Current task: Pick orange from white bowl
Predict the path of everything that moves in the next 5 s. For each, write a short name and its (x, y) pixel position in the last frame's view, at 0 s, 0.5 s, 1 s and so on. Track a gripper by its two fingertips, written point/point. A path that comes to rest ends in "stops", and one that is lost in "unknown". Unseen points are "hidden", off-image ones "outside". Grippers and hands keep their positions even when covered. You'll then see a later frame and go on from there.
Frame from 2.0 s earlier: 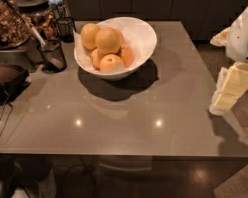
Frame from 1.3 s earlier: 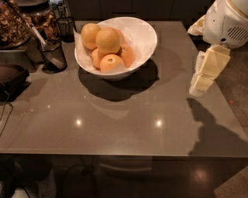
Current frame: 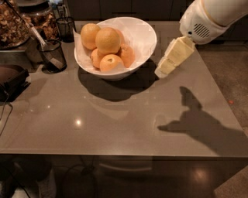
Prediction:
white robot gripper with cream fingers: (158, 75)/(181, 26) (158, 75)/(181, 25) (143, 71)/(164, 22) (130, 66)/(149, 19) (126, 62)/(148, 19) (122, 59)/(145, 19) (117, 58)/(140, 20) (113, 59)/(134, 21) (109, 58)/(130, 22) (105, 54)/(128, 22) (101, 51)/(125, 22)

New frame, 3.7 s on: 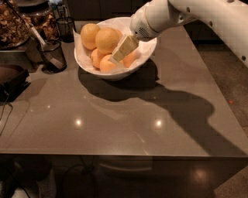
white robot gripper with cream fingers: (112, 60)/(132, 21) (108, 57)/(129, 22) (104, 53)/(127, 22) (101, 51)/(124, 23) (99, 51)/(121, 23) (97, 51)/(119, 24) (97, 53)/(117, 26) (99, 52)/(115, 30) (100, 51)/(114, 31) (99, 50)/(113, 30) (97, 49)/(112, 29)

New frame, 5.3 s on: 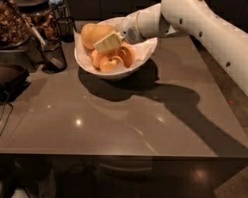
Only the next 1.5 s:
large orange: (104, 38) (99, 36) (95, 36) (93, 37)
white robot gripper with cream fingers: (96, 48)/(111, 28) (90, 48)/(106, 26) (86, 50)/(102, 26) (81, 52)/(100, 25)

